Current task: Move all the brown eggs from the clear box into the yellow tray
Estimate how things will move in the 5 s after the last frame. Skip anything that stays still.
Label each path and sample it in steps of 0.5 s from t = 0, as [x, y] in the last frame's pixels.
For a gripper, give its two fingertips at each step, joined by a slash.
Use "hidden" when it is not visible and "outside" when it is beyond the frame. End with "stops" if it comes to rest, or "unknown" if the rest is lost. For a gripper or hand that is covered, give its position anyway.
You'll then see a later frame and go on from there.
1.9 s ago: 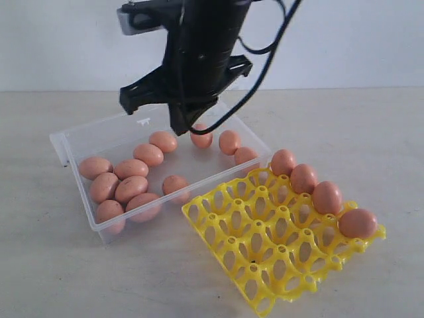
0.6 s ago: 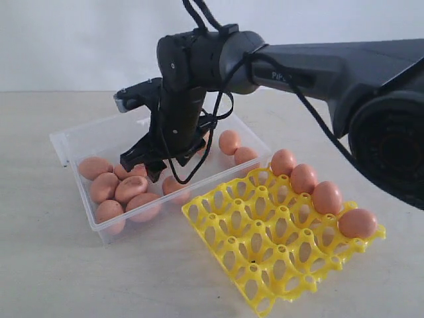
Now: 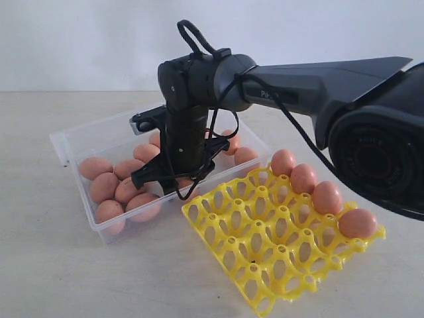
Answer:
brown egg: [185, 188] hidden hidden [273, 8] hidden hidden [286, 165] [268, 159] [262, 158] [261, 174] [261, 174]
robot's right gripper: [165, 199]/[191, 186] [157, 190]/[184, 181] [78, 125]/[114, 118] outside [412, 34]/outside [279, 67]/[294, 69] [270, 169]/[286, 157] [253, 174]/[269, 159] [247, 166]/[263, 153] [246, 164]/[265, 150] [248, 94]/[263, 85]

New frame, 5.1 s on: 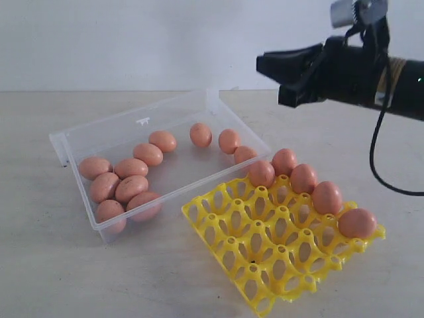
brown egg: [201, 135] [201, 135] [201, 135] [201, 135] [201, 135] [199, 136] [197, 142] [207, 160] [207, 164] [209, 170] [207, 174]
robot's right gripper: [255, 60]/[260, 57] [195, 30]/[195, 30] [174, 118]/[174, 117] [152, 142]/[179, 123] [190, 130]/[219, 121] [181, 130]/[209, 122] [182, 131]/[205, 126] [192, 146]/[205, 142] [189, 157]/[215, 146] [180, 175]/[209, 158] [176, 165]/[208, 149]

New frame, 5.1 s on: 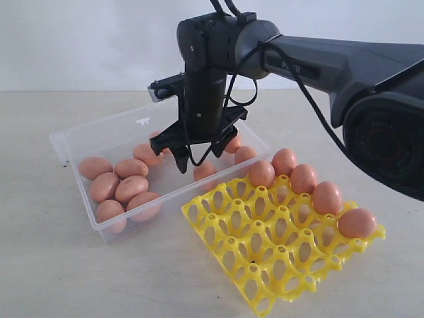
brown egg: [205, 174] [207, 179] [203, 172] hidden hidden hidden [279, 178] [283, 177] [285, 173] [284, 180] [281, 191]
robot's right gripper: [179, 168]/[212, 153] [189, 185]/[213, 177] [158, 114]/[184, 106] [284, 27]/[314, 33] outside [294, 13]/[304, 23] [269, 176]/[285, 166] [269, 187]/[285, 173] [268, 179]/[287, 166] stops

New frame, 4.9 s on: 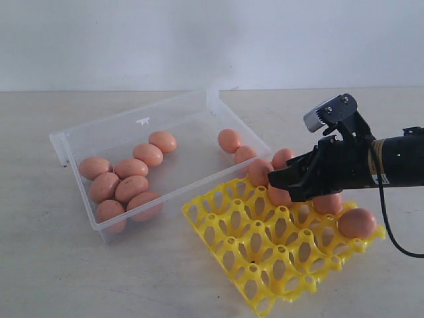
brown egg: [131, 189] [131, 189] [131, 189] [131, 189] [131, 189] [133, 189] [135, 189] [137, 189] [116, 146] hidden [309, 44]
brown egg: [131, 170] [131, 170] [131, 170] [131, 170] [131, 170] hidden hidden hidden [131, 160] [125, 162] [123, 162]
brown egg: [144, 207] [144, 207] [144, 207] [144, 207] [144, 207] [147, 205] [151, 204] [154, 202] stops
robot's right gripper: [268, 179]/[287, 166] [264, 176]/[289, 160] [192, 34]/[197, 30] [197, 77]/[197, 77] [102, 142]/[123, 126] [120, 192]/[122, 162] [121, 204]/[125, 175] [125, 206]/[135, 182] [100, 160]/[127, 145] [76, 81]/[117, 77] outside/[306, 23]

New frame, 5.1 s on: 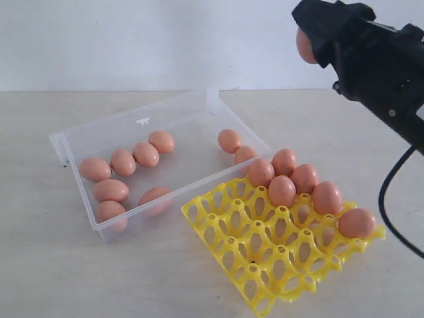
brown egg: [309, 44] [333, 153] [312, 173] [300, 185] [296, 191] [300, 200] [304, 209] [307, 214] stops
robot's right gripper: outside/[321, 24] [310, 147]/[323, 144] [292, 181]/[312, 163] [282, 193]/[302, 178] [278, 196]/[297, 182] [274, 192]/[296, 180] [140, 48]/[163, 37] [207, 80]/[207, 80] [126, 150]/[126, 149] [106, 177]/[118, 150] [92, 191]/[106, 164]

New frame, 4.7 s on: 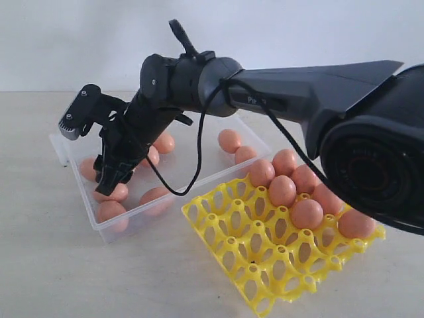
brown egg: [111, 191] [111, 193] hidden hidden hidden [292, 165] [307, 211] [319, 219] [331, 228] hidden hidden
brown egg: [112, 216] [116, 217] [117, 219] [119, 221] stops
brown egg: [95, 168] [95, 168] [96, 170] [96, 172] [96, 175] [96, 177] [100, 175] stops
robot's right gripper: [99, 182]/[112, 155] [95, 201]/[110, 175] [101, 209]/[117, 188] [79, 144]/[109, 136] [134, 89]/[168, 97] [272, 173]/[283, 172] [290, 207]/[312, 197] [316, 222]/[341, 207] [312, 239]/[335, 225] [313, 231]/[337, 219] [310, 229]/[338, 216]

